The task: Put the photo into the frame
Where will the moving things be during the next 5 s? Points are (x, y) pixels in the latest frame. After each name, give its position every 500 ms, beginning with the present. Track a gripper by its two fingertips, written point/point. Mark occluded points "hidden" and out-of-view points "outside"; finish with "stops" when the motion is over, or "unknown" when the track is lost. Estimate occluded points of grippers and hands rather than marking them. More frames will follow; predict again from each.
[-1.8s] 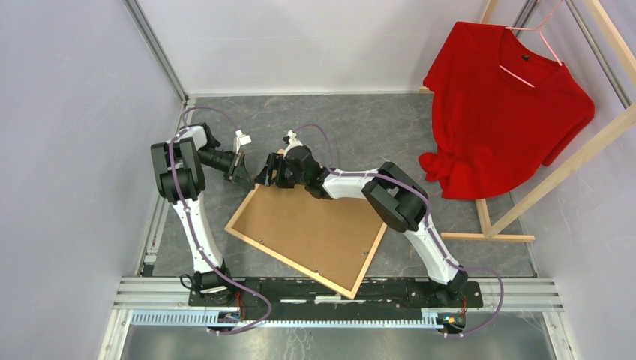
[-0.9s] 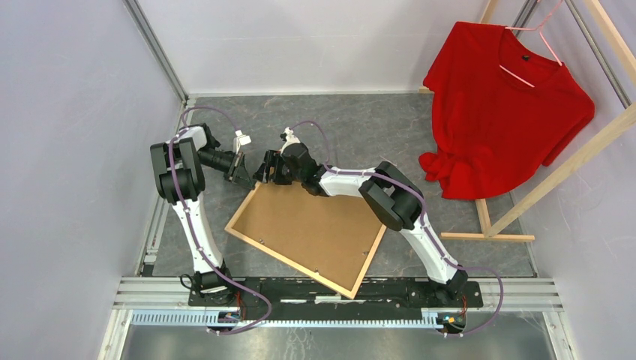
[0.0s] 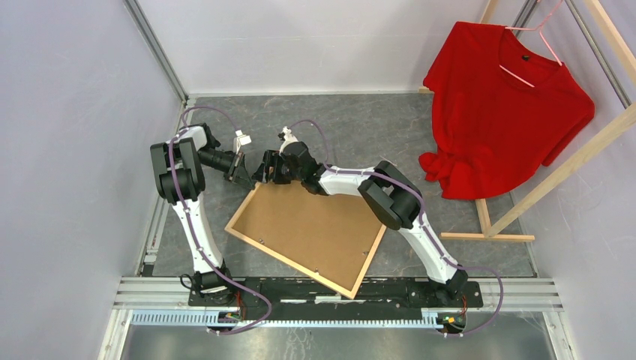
wooden picture frame with photo: (314, 218) (314, 218) (314, 218) (318, 208) (317, 198) (307, 189) (297, 180) (296, 176) (297, 166) (320, 127) (335, 115)
robot's left gripper: (255, 188)/(255, 188) (253, 185)/(256, 187) (237, 183)/(248, 194) (237, 184)/(249, 203) (246, 194)/(247, 225) (246, 180)/(245, 205) (248, 177)/(247, 186) (250, 174)/(249, 183) (245, 144)/(251, 176) (220, 102)/(244, 125) (231, 141)/(251, 153)
robot's right gripper: (252, 178)/(267, 178) (277, 207)/(294, 195) (283, 267)/(292, 250) (291, 259)/(291, 259) (287, 215)/(287, 215) (272, 207)/(272, 207) (275, 200)/(288, 178) (296, 214)/(305, 185) (305, 188)/(308, 181) (318, 120)/(323, 117) (341, 96)/(345, 97)

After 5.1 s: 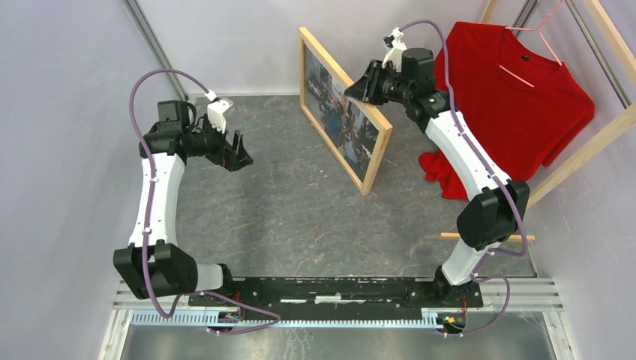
wooden picture frame with photo: (339, 113) (353, 112) (349, 137) (329, 181) (317, 191) stops
robot's left gripper: (233, 148)/(252, 160) (241, 159)/(257, 169) (246, 166)/(259, 176) (242, 178)/(256, 190) (233, 184)/(248, 196) (232, 184)/(248, 196) (237, 188)/(255, 194) (233, 172)/(254, 176) (239, 180)/(262, 185) (226, 166)/(250, 166) (226, 167)/(251, 167)
robot's right gripper: (347, 93)/(351, 94) (367, 89)/(373, 89) (386, 106)/(392, 106) (373, 189)/(378, 190) (359, 199)/(365, 201) (366, 195)/(389, 199) (425, 187)/(453, 196) (453, 184)/(480, 198) (434, 173)/(464, 178) stops

